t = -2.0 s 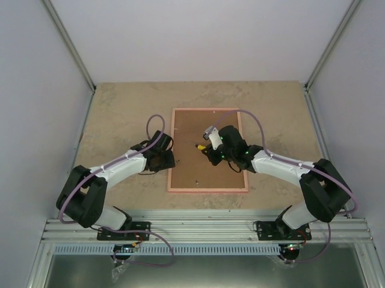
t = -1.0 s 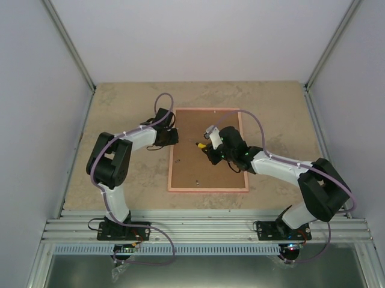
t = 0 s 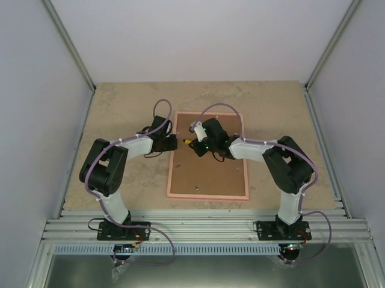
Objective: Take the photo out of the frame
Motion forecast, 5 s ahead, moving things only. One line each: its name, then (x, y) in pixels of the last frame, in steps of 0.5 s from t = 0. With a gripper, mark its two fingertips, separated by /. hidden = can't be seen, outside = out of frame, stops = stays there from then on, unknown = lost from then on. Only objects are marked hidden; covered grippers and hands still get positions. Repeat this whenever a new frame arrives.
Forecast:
pink picture frame: (208, 154) (208, 155) (208, 155) (208, 155) (208, 155) (208, 155) (208, 155) (207, 155) (203, 157) (202, 161) (202, 161)
yellow screwdriver: (188, 142) (188, 139) (189, 138) (190, 136) (189, 135) (190, 134) (191, 135) (199, 137) (214, 137) (219, 133) (219, 133)
brown backing board: (208, 154) (208, 155) (208, 155) (208, 155) (208, 155) (208, 155) (208, 155) (207, 155) (203, 157) (202, 161) (202, 161)
robot's left gripper: (173, 145)/(175, 144) (173, 145)/(175, 145) (173, 145)/(175, 145) (173, 145)/(176, 145) (173, 145)/(176, 145) (173, 145)/(176, 145) (173, 145)/(176, 145) (171, 147)/(173, 146) (163, 160)/(165, 159) (159, 166)/(169, 160) (165, 132)/(180, 134)
robot's right gripper: (190, 145)/(192, 143) (190, 142)/(192, 140) (189, 141)/(192, 139) (192, 137)/(195, 136) (192, 138)/(194, 137) (191, 137)/(194, 135) (192, 138)/(195, 136) (199, 141)/(202, 139) (217, 143)/(221, 142) (220, 138)/(223, 137) (221, 138)/(225, 136)

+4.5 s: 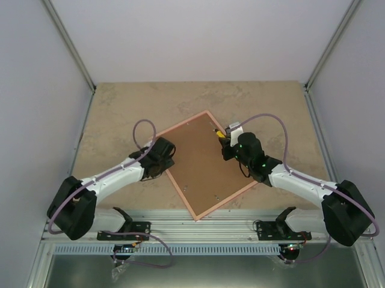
pink picture frame: (202, 161) (202, 161) (202, 161) (203, 160) (208, 158) (213, 154) stops
yellow screwdriver: (219, 133) (219, 133) (220, 133) (220, 133) (220, 133) (218, 135) (209, 139) (199, 144) (191, 147) (185, 147) (181, 148)
brown backing board: (202, 161) (202, 161) (202, 161) (203, 160) (208, 158) (213, 154) stops
robot's left gripper: (159, 166)/(169, 159) (165, 132)/(180, 134) (169, 126)/(181, 129) (172, 126)/(180, 128) (172, 128)/(178, 129) (167, 140)/(172, 139) (164, 154)/(168, 153) (164, 161)/(169, 159) (164, 158)/(169, 156) stops
robot's right gripper: (220, 138)/(223, 137) (221, 138)/(225, 136) (221, 138)/(225, 136) (221, 138)/(225, 136) (221, 138)/(224, 137) (219, 140)/(222, 138) (213, 142)/(217, 140) (201, 148)/(204, 146) (191, 148)/(193, 146) (185, 148)/(187, 146) (183, 151)/(185, 149)

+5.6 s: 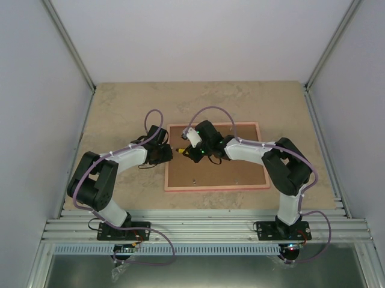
pink picture frame: (215, 155) (215, 155) (216, 154) (213, 153) (209, 150) stops
yellow screwdriver: (181, 151) (181, 152) (186, 151) (193, 146) (215, 136) (257, 128) (277, 133) (272, 143) stops
brown backing board: (215, 155) (215, 155) (216, 154) (213, 153) (209, 150) stops
robot's left gripper: (166, 157)/(169, 156) (166, 157)/(169, 156) (166, 156)/(169, 155) (166, 156)/(169, 155) (158, 155)/(163, 154) (149, 154)/(161, 149) (147, 151)/(162, 146) (148, 153)/(163, 147) (152, 159)/(166, 153) (158, 167)/(169, 163) (159, 169)/(164, 167)
robot's right gripper: (184, 154)/(186, 152) (184, 156)/(187, 153) (189, 154)/(191, 152) (194, 152)/(196, 150) (214, 140)/(217, 139) (257, 129)/(260, 130) (280, 137)/(282, 139) (278, 140)/(284, 145) (265, 136)/(277, 141) (228, 154)/(243, 150) (209, 169)/(223, 158)

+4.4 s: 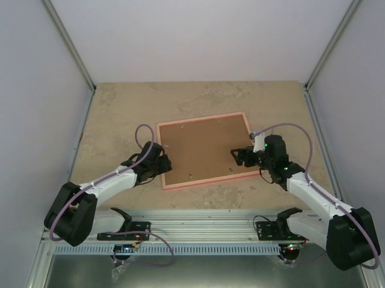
pink picture frame: (208, 149) (206, 149) (205, 148) (203, 148) (203, 148) (204, 147) (204, 147) (204, 145) (204, 141) (186, 130) (169, 124)
brown backing board: (208, 149) (206, 149) (205, 148) (203, 148) (203, 148) (204, 147) (204, 147) (204, 145) (204, 141) (186, 130) (170, 121)
robot's left gripper: (158, 167)/(170, 162) (158, 169)/(164, 167) (159, 168)/(161, 167) (157, 166)/(159, 165) (157, 166)/(159, 165) (158, 165)/(160, 165) (159, 165)/(161, 164) (156, 160)/(159, 159) (136, 149)/(149, 142) (124, 149)/(139, 138) (123, 151)/(139, 139)
robot's right gripper: (231, 152)/(247, 149) (210, 168)/(225, 157) (202, 179)/(213, 163) (198, 194)/(204, 174) (198, 189)/(202, 171) (197, 182)/(199, 167) (197, 177)/(198, 168) (197, 171)/(197, 167) (197, 165)/(198, 161) (191, 150)/(194, 146) (188, 142)/(192, 137)

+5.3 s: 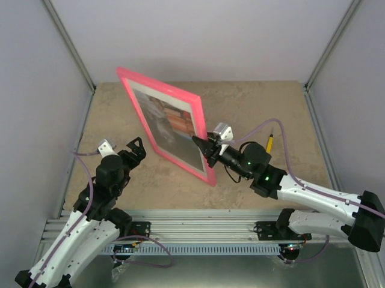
pink picture frame: (169, 127) (196, 131) (203, 142) (199, 145) (199, 148) stops
cat photo with white border: (170, 129) (194, 132) (202, 143) (199, 145) (199, 149) stops
robot's left gripper: (124, 151)/(140, 139) (133, 154)/(150, 142) (140, 157)/(156, 146) (142, 162)/(158, 151) (144, 169)/(159, 157) (148, 175)/(164, 163) (148, 174)/(163, 163) (149, 177)/(163, 166) (151, 176)/(163, 169) (153, 172)/(161, 167) (148, 158)/(155, 156)
robot's right gripper: (194, 136)/(198, 132) (223, 136)/(226, 137) (230, 146)/(231, 148) (227, 148)/(228, 151) (227, 159)/(230, 165) (222, 154)/(230, 167) (223, 163)/(236, 176) (233, 141)/(252, 144) (237, 135)/(249, 134) (241, 137)/(246, 137) (241, 152)/(246, 152)

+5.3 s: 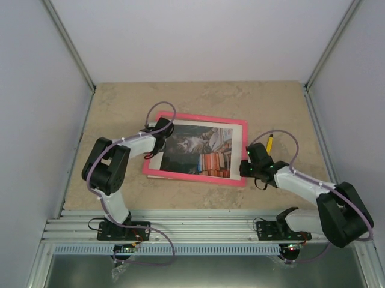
pink picture frame: (199, 148) (198, 151) (198, 152) (200, 150) (207, 149) (210, 149) (210, 147) (210, 144) (207, 141) (183, 137) (167, 134)
cat photo with white border: (197, 149) (197, 152) (197, 152) (199, 152) (205, 151) stops
brown backing board: (197, 151) (197, 153) (197, 153) (199, 153) (204, 152) stops
robot's left gripper: (148, 146)/(155, 146) (144, 144)/(158, 141) (142, 143)/(155, 139) (151, 141)/(157, 139) (161, 141)/(167, 139) (159, 145)/(167, 143) (161, 144)/(167, 143) (160, 145)/(166, 145) (155, 144)/(161, 144) (133, 143)/(139, 142) (119, 166)/(124, 163)
robot's right gripper: (239, 167)/(245, 168) (232, 169)/(245, 170) (234, 169)/(248, 170) (239, 166)/(248, 167) (249, 167)/(256, 168) (250, 168)/(258, 169) (252, 168)/(258, 169) (254, 167)/(259, 168) (252, 160)/(257, 160) (234, 143)/(238, 142) (212, 131)/(216, 129)

